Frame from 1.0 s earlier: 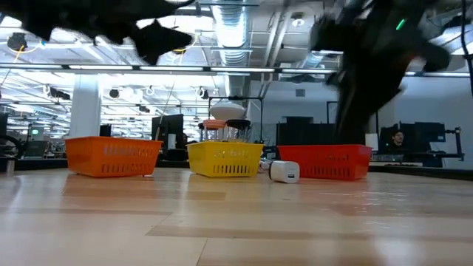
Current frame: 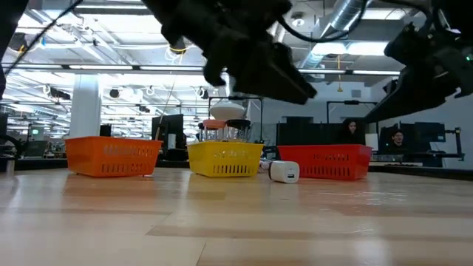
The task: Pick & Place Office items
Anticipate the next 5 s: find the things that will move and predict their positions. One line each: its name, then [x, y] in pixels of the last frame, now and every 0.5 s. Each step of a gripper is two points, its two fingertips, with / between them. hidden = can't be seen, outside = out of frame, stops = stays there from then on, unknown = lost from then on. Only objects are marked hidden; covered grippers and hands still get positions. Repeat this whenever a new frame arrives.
white USB charger: [284, 171] [284, 171] [284, 171] [284, 171] [283, 172] [277, 159] [237, 97] [160, 93] [132, 126] hidden hidden
robot's left gripper: [312, 95]/[303, 100] [303, 125]/[293, 134] [302, 126]/[289, 136] [294, 160]/[279, 173] [290, 171]/[276, 183] [282, 175]/[276, 179] [248, 96]/[244, 95] [151, 105]/[150, 103] [132, 136]/[131, 135] [136, 132]/[135, 130] [143, 87]/[142, 85]
robot's right gripper: [366, 119]/[364, 120] [363, 124]/[361, 124] [358, 126]/[357, 127] [356, 127]/[356, 128] [357, 128]/[356, 128] [358, 130]/[357, 130] [360, 132]/[359, 132] [360, 132]/[359, 133] [350, 123]/[350, 124] [343, 122]/[344, 123] [333, 93]/[333, 93]

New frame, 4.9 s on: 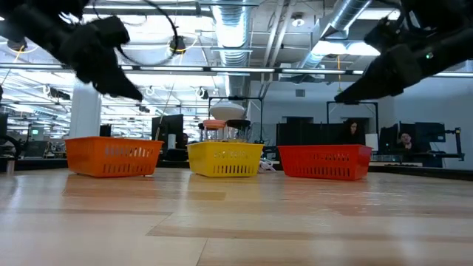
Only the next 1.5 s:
robot's left gripper: [143, 101]/[142, 98] [137, 51]/[137, 51] [126, 52]/[126, 52] [122, 47]/[122, 47]
robot's right gripper: [334, 100]/[334, 100] [347, 65]/[347, 65] [363, 80]/[363, 80] [377, 68]/[377, 68]

